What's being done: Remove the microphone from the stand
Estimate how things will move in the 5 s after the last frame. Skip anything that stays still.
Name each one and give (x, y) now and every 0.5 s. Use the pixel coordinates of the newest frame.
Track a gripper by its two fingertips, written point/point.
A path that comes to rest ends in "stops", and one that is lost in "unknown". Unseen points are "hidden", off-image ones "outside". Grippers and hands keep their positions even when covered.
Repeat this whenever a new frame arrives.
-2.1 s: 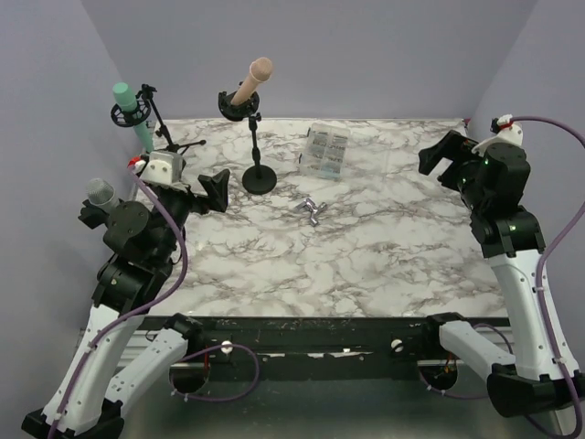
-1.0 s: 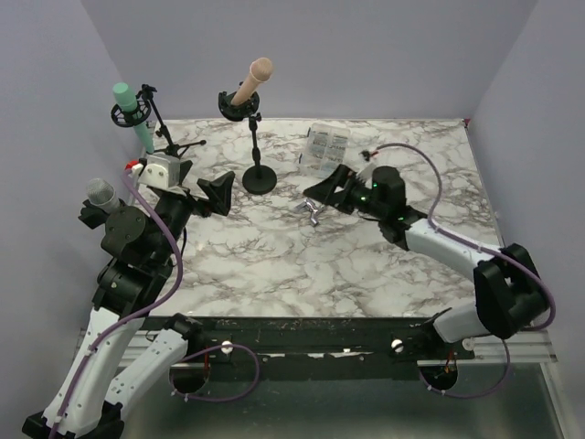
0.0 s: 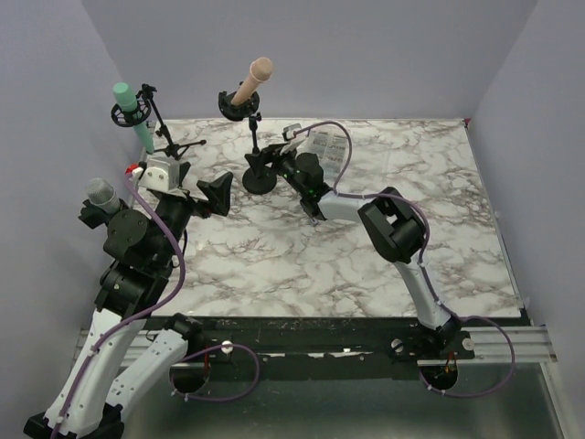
peach microphone: (253, 80) (253, 80) (255, 84) (255, 106) (257, 142) (268, 170) (265, 182) (265, 182) (265, 182) (266, 181) (289, 168)
black round-base stand with shock mount: (250, 143) (250, 143) (251, 145) (252, 166) (253, 197) (261, 222) (262, 227) stops
robot's right gripper: (245, 156)/(267, 147) (245, 146)/(257, 141) (245, 151)/(252, 148) (246, 173)/(252, 168) (249, 208)/(254, 203) (257, 235)/(262, 229) (263, 255)/(281, 238) (284, 245)/(306, 225) (265, 207)/(288, 185) (252, 190)/(271, 170) (250, 183)/(259, 173)

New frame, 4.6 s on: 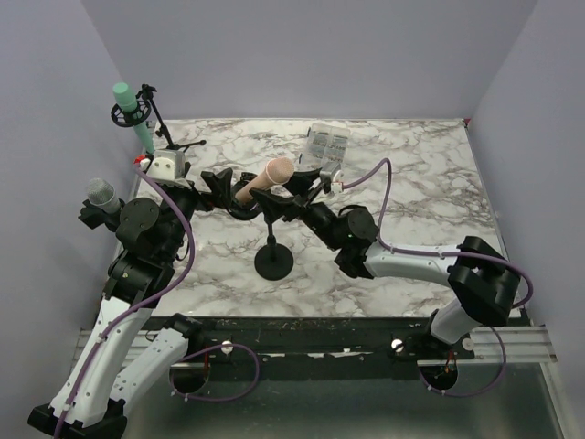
peach microphone: (267, 180) (292, 166) (317, 152) (351, 144) (393, 151) (405, 168) (406, 185) (406, 192) stops
robot's right gripper: (251, 189)/(269, 171) (250, 183)/(259, 173) (263, 160)/(274, 150) (338, 143)/(355, 141) (388, 142)/(402, 143) (401, 160)/(414, 161) (410, 179)/(422, 179) (402, 192)/(414, 191) (397, 191)/(412, 191) (389, 189)/(413, 189) (390, 180)/(417, 182)

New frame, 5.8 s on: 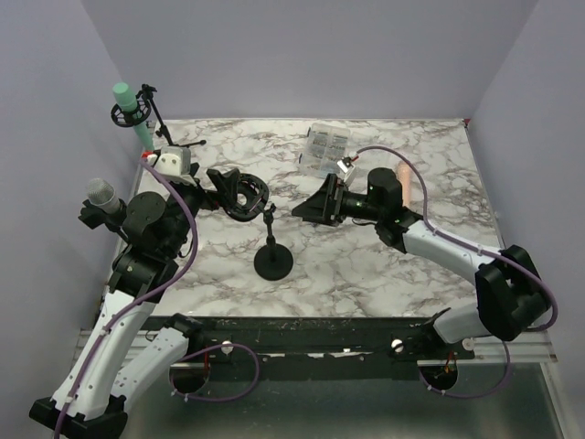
black round-base stand with shock mount: (262, 227) (262, 227) (262, 227) (262, 227) (262, 227) (267, 234) (267, 234) (268, 238) (269, 243) stops
robot's left gripper: (199, 163)/(237, 169) (202, 164)/(239, 170) (201, 165)/(239, 171) (201, 165)/(238, 171) (201, 165)/(238, 171) (202, 165)/(239, 171) (202, 165)/(239, 171) (203, 165)/(240, 171) (203, 165)/(240, 171) (174, 174)/(214, 176) (114, 210)/(159, 195)
robot's right gripper: (294, 209)/(304, 216) (273, 210)/(278, 217) (262, 209)/(267, 216) (260, 214)/(265, 217) (260, 216)/(264, 218) (262, 232)/(268, 233) (260, 232)/(271, 233) (269, 236)/(287, 232) (268, 245)/(285, 235) (297, 227)/(314, 213) (311, 231)/(328, 215)

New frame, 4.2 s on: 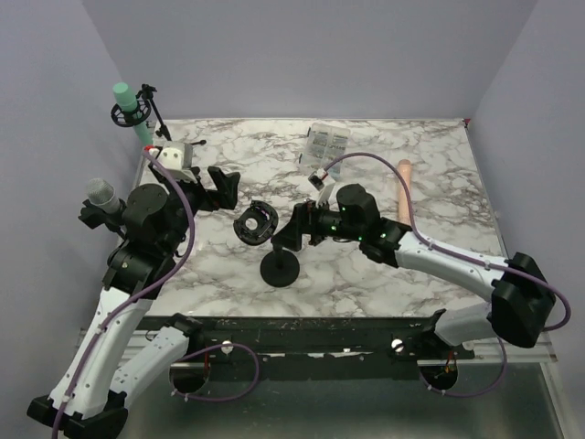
grey microphone: (112, 209) hidden hidden hidden hidden hidden (146, 207) (161, 205) (176, 204) stops
black round-base stand with clip: (126, 243) (126, 243) (126, 243) (126, 243) (126, 243) (133, 242) (155, 238) (168, 234) (182, 231) stops
robot's left gripper: (199, 168)/(237, 172) (152, 185)/(193, 181) (94, 216)/(140, 196) (88, 213)/(129, 191) (93, 201)/(125, 186) (99, 196)/(120, 185) (114, 191)/(135, 182) (137, 181)/(159, 177) (156, 176)/(179, 176) (158, 178)/(190, 176) (128, 186)/(174, 180)
robot's right gripper: (272, 239)/(290, 229) (308, 225)/(324, 208) (313, 230)/(331, 215) (314, 228)/(334, 214) (308, 229)/(329, 218) (306, 231)/(327, 220) (305, 231)/(327, 220) (304, 231)/(326, 221) (294, 232)/(315, 220) (279, 220)/(299, 203) (222, 217)/(251, 197)

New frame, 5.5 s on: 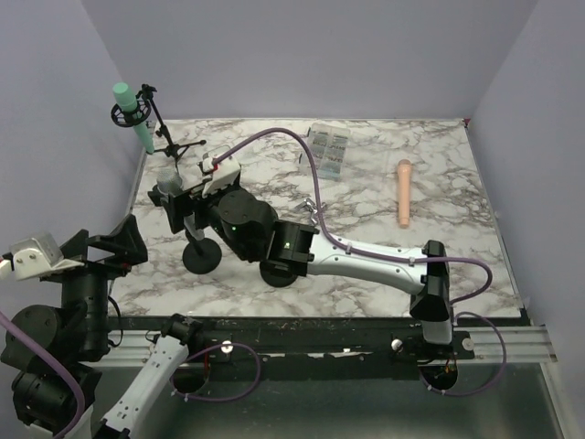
grey microphone: (180, 202) hidden (196, 199) (202, 201) (206, 200) (207, 198) (207, 198) hidden (201, 197) (204, 197) (197, 171)
black round-base stand with clip: (187, 230) (188, 230) (193, 233) (204, 237) (209, 240) stops
robot's left gripper: (87, 228)/(131, 214) (79, 250)/(121, 233) (103, 249)/(143, 236) (149, 241)/(187, 239) (158, 241)/(196, 243) (143, 243)/(181, 239) (144, 243)/(182, 238) (164, 229)/(202, 226) (167, 218)/(207, 219) (193, 215)/(200, 216) (189, 218)/(201, 220)
robot's right gripper: (162, 199)/(202, 181) (161, 190)/(193, 177) (168, 193)/(186, 180) (191, 203)/(195, 183) (193, 208)/(205, 177) (178, 195)/(214, 171) (184, 186)/(210, 173) (177, 192)/(194, 175) (183, 193)/(194, 175) (184, 194)/(196, 176) (172, 165)/(186, 147)

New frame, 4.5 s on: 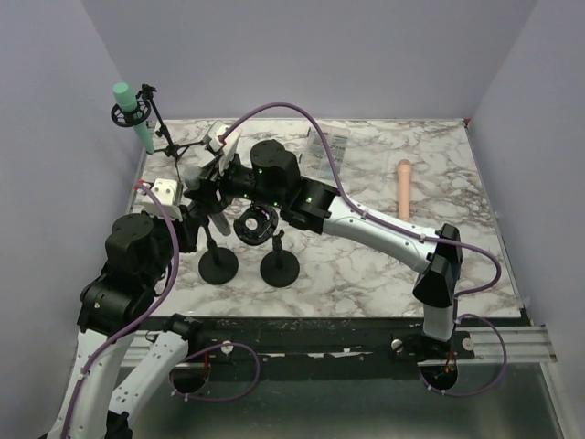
grey microphone: (205, 198) (198, 173) (225, 146) (297, 140) (338, 166) (343, 181) (343, 183) (343, 185) (342, 188) (341, 190) hidden
black round-base stand with clip: (208, 239) (210, 239) (211, 239) (211, 239) (211, 240) (211, 239) (212, 238) (213, 242) (213, 252) (210, 254) (207, 255)
robot's left gripper: (194, 215)/(199, 216) (190, 217)/(201, 220) (188, 219)/(202, 221) (187, 219)/(203, 222) (174, 216)/(213, 223) (181, 204)/(207, 209) (195, 202)/(201, 203) (199, 207)/(204, 206) (213, 236)/(216, 235) (204, 230)/(223, 222) (191, 188)/(226, 185)
robot's right gripper: (184, 194)/(195, 176) (173, 168)/(186, 150) (197, 135)/(215, 116) (297, 125)/(320, 113) (327, 154)/(351, 146) (328, 168)/(351, 160) (328, 168)/(352, 161) (328, 170)/(351, 163) (327, 174)/(350, 166) (324, 176)/(347, 168) (329, 188)/(349, 182)

